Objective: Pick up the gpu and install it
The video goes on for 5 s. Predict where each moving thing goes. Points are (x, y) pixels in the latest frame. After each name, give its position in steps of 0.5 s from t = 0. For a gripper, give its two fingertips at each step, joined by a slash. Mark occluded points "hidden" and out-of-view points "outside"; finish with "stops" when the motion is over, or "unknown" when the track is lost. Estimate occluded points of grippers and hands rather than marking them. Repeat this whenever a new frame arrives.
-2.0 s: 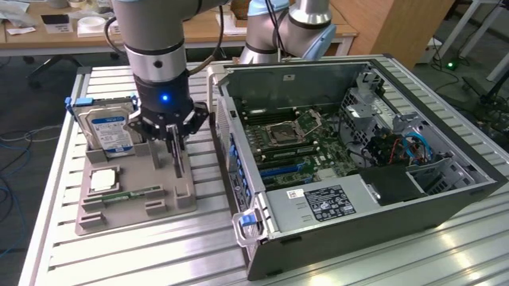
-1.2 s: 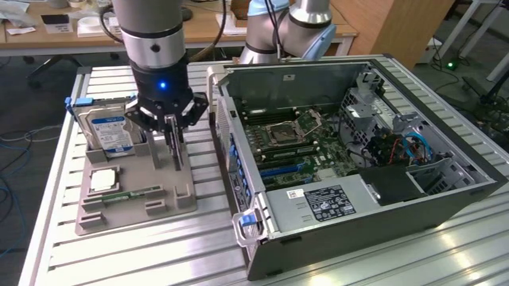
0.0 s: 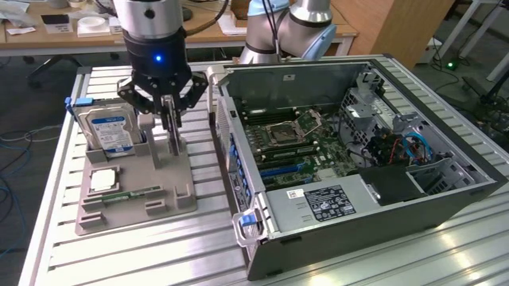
graphics card: (171, 122) (170, 114) (169, 106) (168, 98) (167, 91) (166, 88) (166, 87) (166, 87) (168, 87) (174, 86) (181, 86)
gripper: (177, 124)/(166, 125) (176, 117)/(165, 118) (175, 109)/(164, 110) (174, 102)/(163, 103) (173, 95)/(161, 96) (173, 91)/(161, 92) (173, 92)/(161, 93) (174, 93)/(162, 94) (177, 93)/(165, 94) (180, 93)/(167, 93) (186, 92)/(174, 93)

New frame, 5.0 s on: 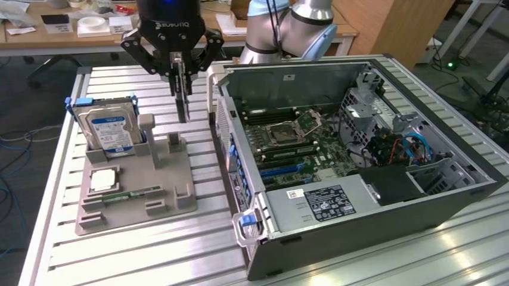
graphics card: (181, 86) (190, 85) (200, 85) (209, 85) (219, 84) (229, 84) (239, 83) (248, 83) (257, 82) (267, 82) (275, 81)
gripper: (186, 92)/(174, 93) (195, 91)/(184, 92) (205, 91)/(194, 91) (213, 90)/(202, 91) (222, 89)/(211, 90) (231, 88)/(220, 89) (240, 88)/(229, 88) (248, 87)/(238, 88) (256, 86)/(246, 87) (264, 86)/(254, 86) (273, 85)/(263, 86)

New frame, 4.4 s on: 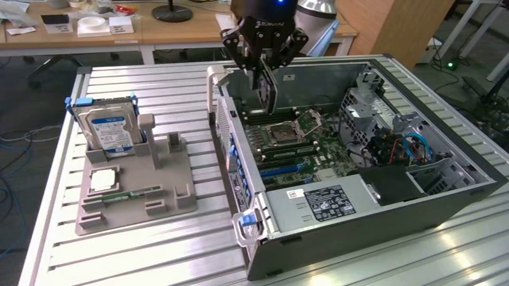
graphics card: (265, 82) (273, 81) (282, 81) (290, 81) (298, 80) (307, 80) (316, 79) (325, 79) stops
gripper: (263, 86)/(252, 86) (271, 85)/(261, 86) (280, 84)/(270, 85) (288, 84)/(278, 84) (296, 83)/(286, 84) (304, 82)/(294, 83) (312, 82)/(303, 82) (322, 81)/(313, 81) stops

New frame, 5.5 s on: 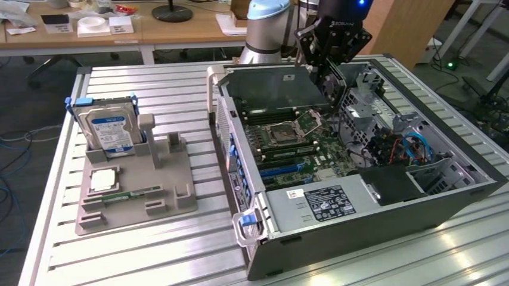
graphics card: (328, 79) (327, 78) (326, 77) (324, 76) (322, 75) (321, 74) (320, 73) stops

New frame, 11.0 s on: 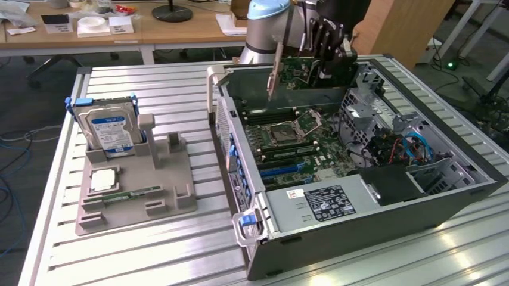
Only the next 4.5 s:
graphics card: (315, 73) (314, 74) (313, 75) (311, 76) (311, 77) (310, 79) (309, 81) (309, 83) stops
gripper: (314, 81)/(317, 86) (312, 81)/(316, 87) (310, 82)/(313, 88) (309, 83)/(313, 89) (309, 85)/(312, 91) (308, 87)/(311, 93) (307, 89)/(310, 95) (306, 91)/(310, 97) stops

